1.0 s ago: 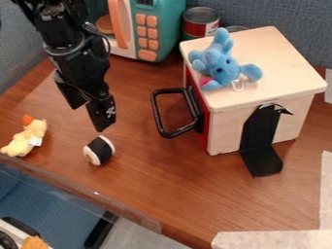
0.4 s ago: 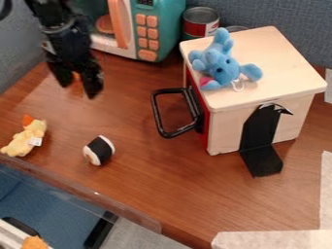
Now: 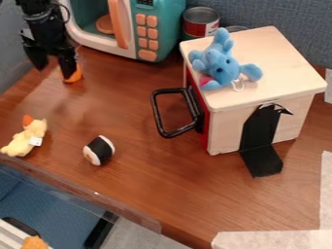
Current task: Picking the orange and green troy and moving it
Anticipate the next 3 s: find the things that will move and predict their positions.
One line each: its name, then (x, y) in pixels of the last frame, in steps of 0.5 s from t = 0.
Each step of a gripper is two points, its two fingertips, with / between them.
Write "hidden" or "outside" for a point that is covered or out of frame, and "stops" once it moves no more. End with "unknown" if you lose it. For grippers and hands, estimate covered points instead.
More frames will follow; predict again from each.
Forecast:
orange and green toy pineapple: (70, 68) (70, 68) (77, 67) (86, 65) (96, 80) (104, 99) (108, 106)
black robot gripper: (40, 70)/(67, 78) (52, 60)/(77, 71) (63, 59)/(86, 70) (74, 60)/(95, 70) (85, 76)/(105, 87) (91, 93)/(112, 106) (91, 97)/(116, 111)

